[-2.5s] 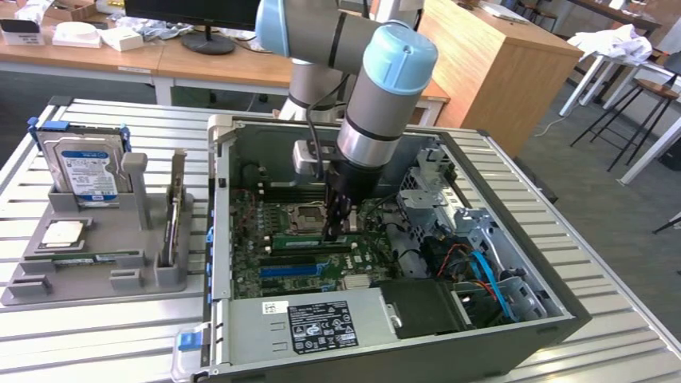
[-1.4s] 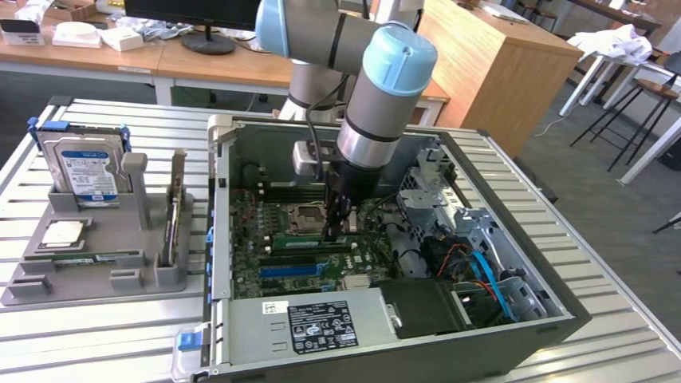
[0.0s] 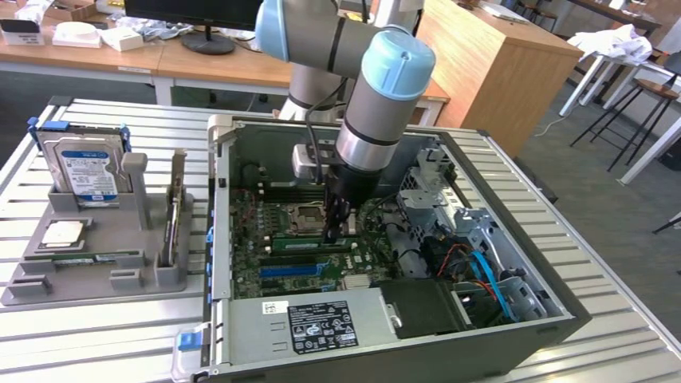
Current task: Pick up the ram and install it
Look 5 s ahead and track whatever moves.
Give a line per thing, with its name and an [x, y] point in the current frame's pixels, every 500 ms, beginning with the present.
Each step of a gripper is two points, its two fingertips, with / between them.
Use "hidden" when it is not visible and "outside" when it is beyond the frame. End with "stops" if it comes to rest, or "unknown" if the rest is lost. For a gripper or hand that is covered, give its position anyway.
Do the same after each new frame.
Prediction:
gripper: [327, 240]/[327, 240] [327, 240]/[327, 241] [326, 239]/[327, 242] [326, 237]/[328, 244] [326, 237]/[328, 244] [326, 235]/[328, 243] [328, 231]/[330, 238] [330, 223]/[332, 230] [332, 215]/[334, 222] [335, 207]/[337, 214] [337, 198]/[339, 206]

